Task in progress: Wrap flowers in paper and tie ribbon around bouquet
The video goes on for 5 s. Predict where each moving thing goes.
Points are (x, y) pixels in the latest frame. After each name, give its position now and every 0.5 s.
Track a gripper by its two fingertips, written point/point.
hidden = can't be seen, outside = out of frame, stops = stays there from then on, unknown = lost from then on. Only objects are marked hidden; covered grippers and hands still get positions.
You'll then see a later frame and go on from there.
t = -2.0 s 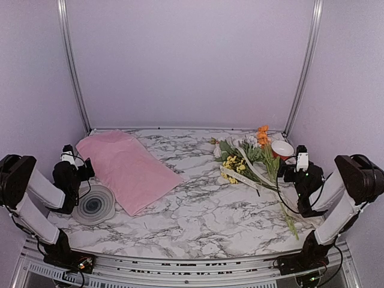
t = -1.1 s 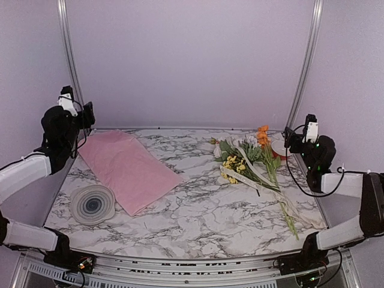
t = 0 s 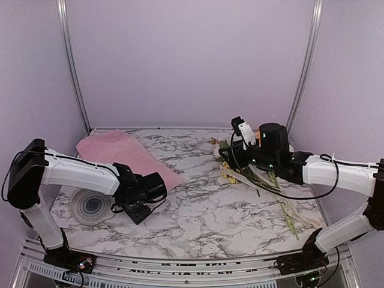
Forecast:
pink wrapping paper: (127, 168) (127, 168) (127, 166) (125, 158) (125, 153) (127, 154) (129, 146) (143, 133) (166, 140) (170, 158) (163, 164)
robot's left gripper: (130, 205)/(141, 217) (134, 204)/(139, 210) (137, 200)/(137, 200) (137, 164)/(137, 164) (132, 156)/(132, 156) (129, 154)/(129, 154) (123, 150)/(123, 150) (132, 136)/(132, 136) (131, 164)/(131, 164) (117, 185)/(117, 185) (111, 186)/(111, 186)
robot's right gripper: (219, 151)/(233, 144) (218, 150)/(231, 143) (212, 151)/(224, 142) (204, 148)/(218, 140) (172, 196)/(174, 166) (162, 175)/(163, 153) (168, 162)/(168, 162) (197, 108)/(197, 108) (210, 142)/(210, 142) (199, 184)/(199, 184) (179, 227)/(182, 218)

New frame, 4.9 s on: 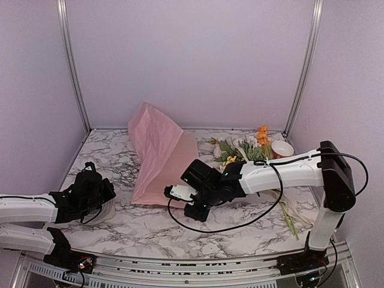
pink wrapping paper: (163, 160) (164, 175) (165, 172) (165, 170) (162, 170) (152, 171) (139, 170) (136, 170) (145, 177) (159, 184) (162, 183)
robot's left gripper: (112, 186)/(112, 186) (110, 188)/(112, 188) (147, 186)/(165, 204) (155, 183)/(167, 193) (156, 176)/(156, 176) (124, 175)/(124, 175) (105, 172)/(105, 172) (96, 183)/(96, 183) (89, 176)/(89, 176) (98, 171)/(98, 171) (103, 171)/(103, 171)
robot's right gripper: (186, 216)/(188, 211) (172, 231)/(175, 216) (172, 195)/(178, 187) (163, 188)/(170, 181) (173, 185)/(181, 177) (185, 193)/(191, 182) (187, 196)/(192, 184) (172, 196)/(177, 183) (187, 224)/(190, 211) (176, 254)/(177, 242) (212, 187)/(220, 181)

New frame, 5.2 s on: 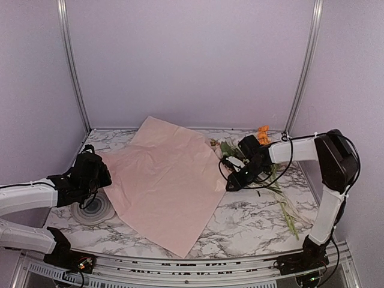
pink wrapping paper: (164, 183) (160, 184) (160, 184) (160, 184) (167, 189) (180, 195) (183, 196) (183, 196) (188, 197) (190, 200) (191, 200)
peach flower stem: (273, 178) (274, 173) (274, 169) stops
yellow flower bunch: (244, 172) (251, 167) (254, 159) stops
white flower bunch with leaves: (239, 155) (243, 151) (248, 145) stops
cream printed ribbon: (271, 191) (277, 188) (280, 184) stops
robot's left gripper: (104, 171)/(104, 171) (96, 167)/(96, 167) (96, 165)/(96, 165) (98, 165)/(98, 165) (101, 167)/(101, 167) (111, 178)/(113, 178) (102, 159)/(123, 159) (108, 161)/(130, 166) (135, 176)/(148, 181) (140, 184)/(154, 189) (131, 165)/(150, 170)
robot's right gripper: (227, 189)/(234, 186) (234, 175)/(242, 173) (233, 161)/(242, 159) (205, 166)/(212, 161) (222, 181)/(230, 176) (239, 192)/(248, 188) (236, 187)/(246, 182) (229, 181)/(239, 177) (241, 189)/(252, 185) (240, 173)/(251, 170) (265, 155)/(276, 155)

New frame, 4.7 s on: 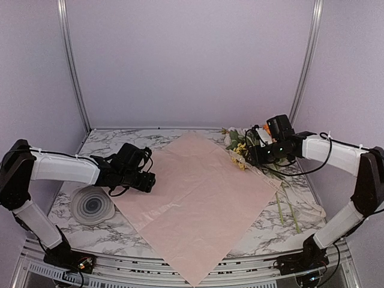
orange flower stem: (278, 169) (278, 169) (278, 169) (278, 169) (279, 168) (279, 168) (284, 156) (305, 116) (325, 71) (238, 117) (194, 150)
robot's left gripper: (138, 176)/(154, 182) (126, 154)/(147, 160) (112, 149)/(134, 153) (110, 150)/(131, 153) (111, 154)/(132, 157) (111, 155)/(132, 158) (112, 155)/(132, 159) (112, 155)/(132, 159) stops
robot's right gripper: (246, 159)/(258, 158) (269, 153)/(280, 153) (271, 162)/(277, 161) (277, 166)/(281, 166) (277, 162)/(283, 162) (274, 165)/(278, 165) (276, 160)/(277, 160) (298, 115)/(299, 115) (318, 76)/(320, 76) (231, 92)/(232, 92) (179, 148)/(180, 148)

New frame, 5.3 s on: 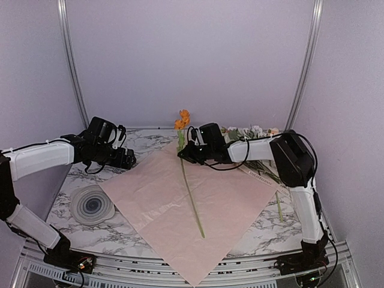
peach flower stem: (274, 169) (274, 169) (274, 169) (274, 169) (275, 168) (285, 156) (301, 109) (280, 99) (223, 148) (292, 105) (305, 92)
cream printed ribbon: (280, 187) (280, 187) (280, 187) (280, 187) (280, 186) (282, 183) (285, 173) (279, 170) (253, 199) (278, 189) (291, 189)
robot's left gripper: (115, 158)/(135, 161) (115, 158)/(135, 161) (115, 158)/(135, 161) (116, 160)/(136, 164) (117, 162)/(137, 166) (119, 164)/(140, 169) stops
robot's right gripper: (180, 155)/(180, 155) (185, 152)/(191, 156) (238, 120)/(248, 122) (268, 156)/(277, 157) (272, 160)/(272, 160) (285, 145)/(286, 145) (303, 99)/(303, 99) (269, 90)/(269, 90) (204, 142)/(204, 142) (300, 94)/(301, 94) (297, 101)/(297, 101)

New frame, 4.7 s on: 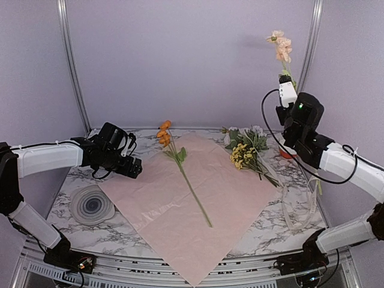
peach flower stem: (296, 104) (301, 88) (251, 98) (188, 157) (171, 183) (170, 186) stops
yellow flower bunch: (251, 162) (251, 162) (251, 162) (251, 162) (251, 162) (251, 162) (251, 162) (251, 162) (255, 159) (264, 138) (283, 102)
cream printed ribbon: (291, 193) (290, 187) (288, 190) (288, 191) (288, 191) (288, 191) (288, 191) (288, 191) (289, 189) (288, 176) (287, 161)
robot's right gripper: (293, 98)/(293, 98) (309, 87)/(310, 87) (260, 77)/(260, 77) (173, 159)/(173, 159) (169, 164)/(176, 168) (233, 130)/(239, 130) (252, 164)/(260, 162) (259, 176)/(266, 175) (263, 175)/(264, 175) (262, 167)/(263, 167) (290, 107)/(290, 107)

